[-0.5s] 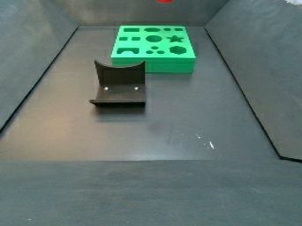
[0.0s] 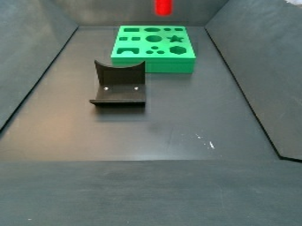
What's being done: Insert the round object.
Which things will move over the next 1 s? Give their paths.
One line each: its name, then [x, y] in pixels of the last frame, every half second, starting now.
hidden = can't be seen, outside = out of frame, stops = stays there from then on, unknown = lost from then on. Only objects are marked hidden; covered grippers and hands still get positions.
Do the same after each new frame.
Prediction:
red cylinder peg: [163, 8] [160, 19] [155, 20]

